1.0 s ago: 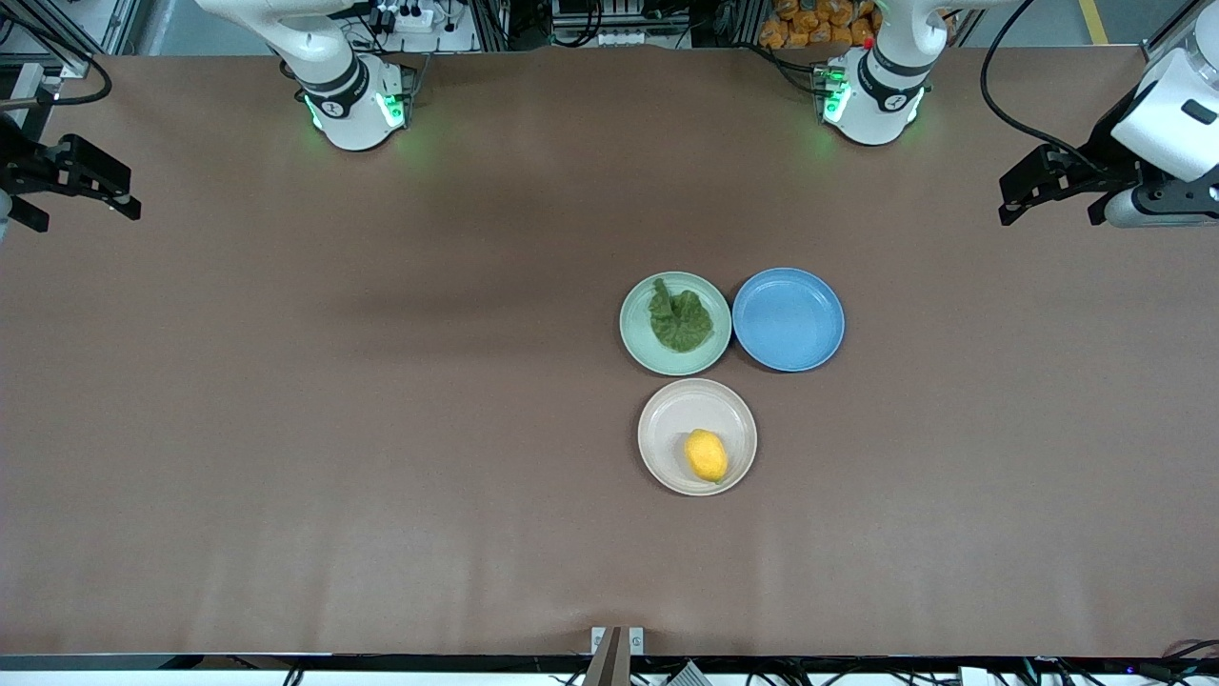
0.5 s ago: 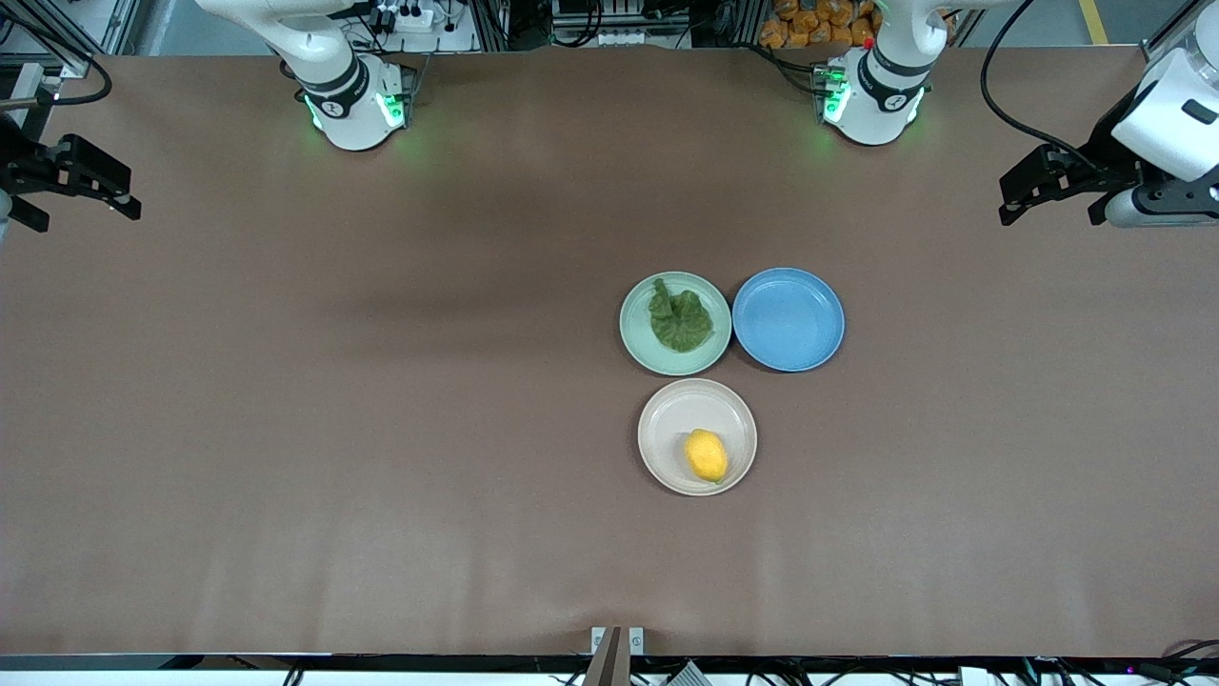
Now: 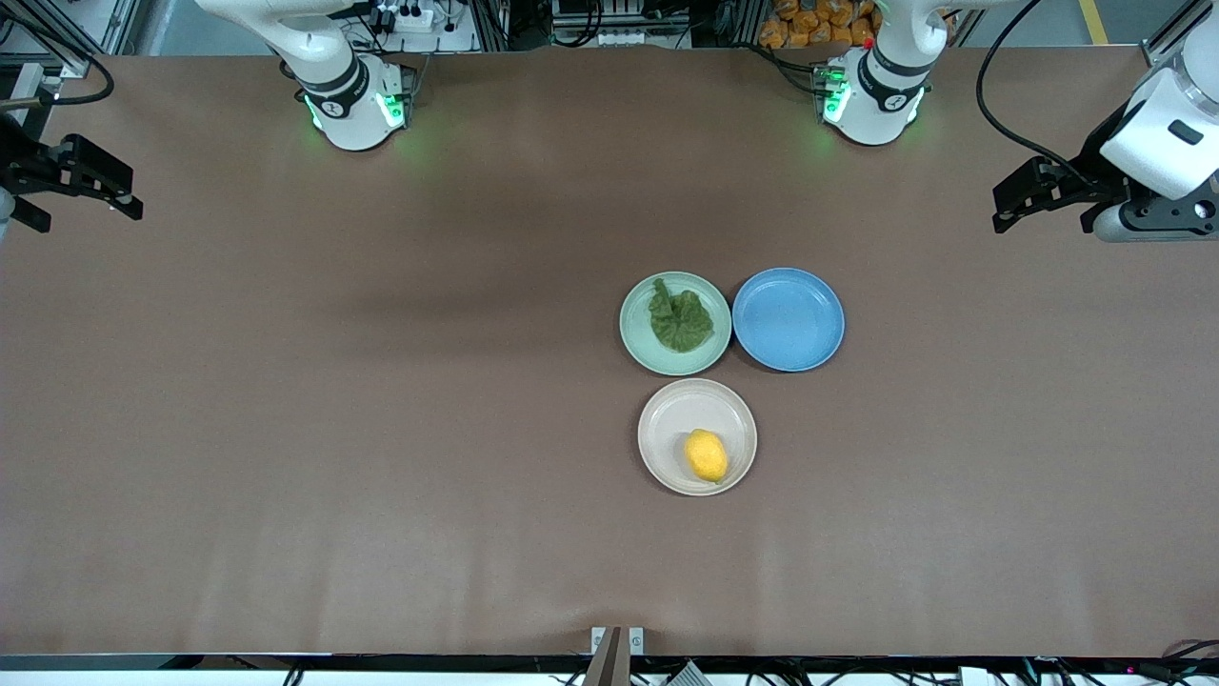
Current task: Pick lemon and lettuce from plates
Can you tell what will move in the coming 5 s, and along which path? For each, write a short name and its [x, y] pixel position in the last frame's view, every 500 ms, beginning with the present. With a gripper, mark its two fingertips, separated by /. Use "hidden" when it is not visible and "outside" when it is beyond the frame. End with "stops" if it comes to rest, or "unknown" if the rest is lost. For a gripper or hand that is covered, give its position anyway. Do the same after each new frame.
yellow lemon: [707, 455] [707, 455] [707, 455] [707, 455] [707, 455] [707, 455] [707, 457] [707, 459] [707, 460] [707, 463] [763, 480]
robot's left gripper: [998, 227]/[1079, 226] [976, 257]/[1053, 256] [913, 332]/[984, 327] [853, 392]/[917, 380] [780, 431]/[837, 415] [716, 453]/[769, 439] [688, 452]/[737, 440] [684, 454]/[733, 442] [682, 458]/[729, 447] [685, 460]/[718, 452] [736, 476]/[772, 464]
robot's right gripper: [53, 224]/[139, 213] [53, 224]/[139, 213] [46, 220]/[132, 209] [40, 228]/[127, 218] [82, 233]/[167, 224] [308, 236]/[383, 237] [484, 268]/[548, 279] [592, 272]/[646, 284] [623, 280]/[674, 289] [639, 305]/[686, 310] [643, 319]/[681, 326]

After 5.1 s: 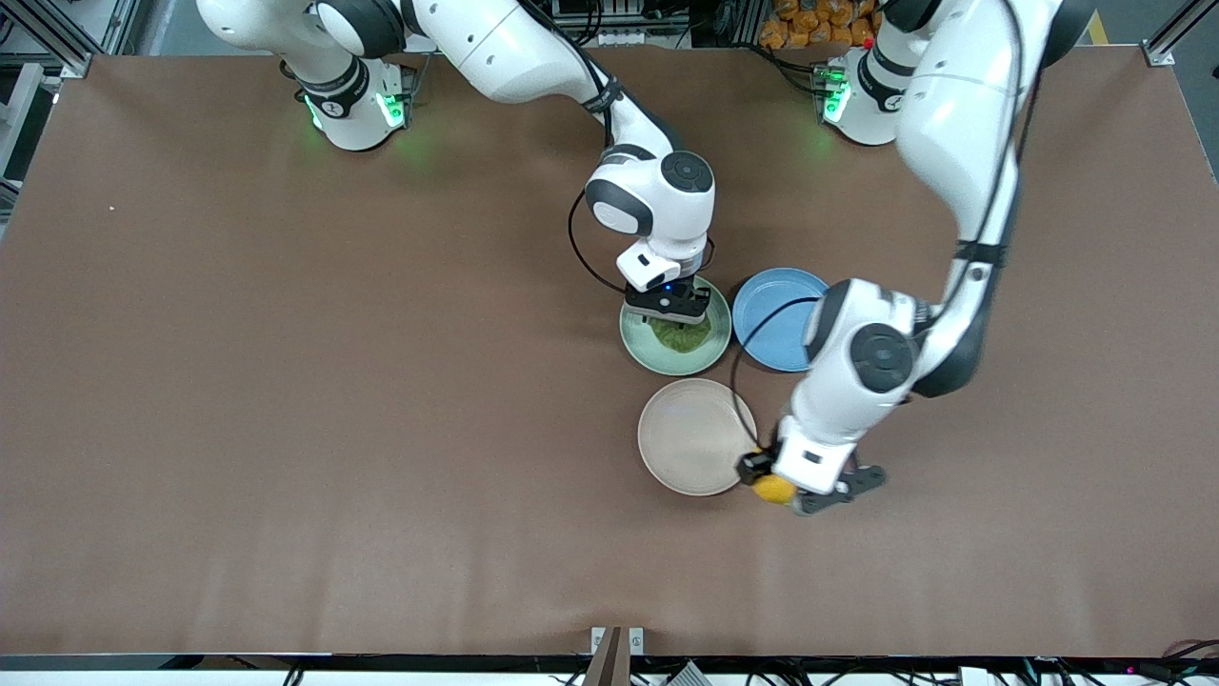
yellow lemon: [771, 482] [880, 473] [953, 414] [966, 356] [982, 355] [978, 390] [973, 418] stops
green lettuce leaf: [678, 320] [678, 322] [675, 327] [610, 339] [461, 367] [320, 401] [294, 433] [316, 444] stops
robot's left gripper: [749, 480]/[784, 467] [857, 480]/[892, 460] [935, 423]/[972, 403] [934, 348]/[974, 333] [955, 349]/[995, 339] [956, 388]/[995, 383] [954, 418]/[992, 413] [950, 430]/[1004, 424] [938, 407]/[994, 400] [923, 357]/[981, 348] [974, 342]/[1039, 331]
robot's right gripper: [645, 320]/[680, 326] [658, 319]/[672, 322] [668, 321]/[668, 322] [610, 322]/[611, 322] [448, 361]/[449, 361] [293, 407]/[294, 407] [274, 440]/[275, 440] [286, 444]/[298, 447] [210, 423]/[264, 434] [122, 353]/[186, 361] [65, 287]/[137, 290]

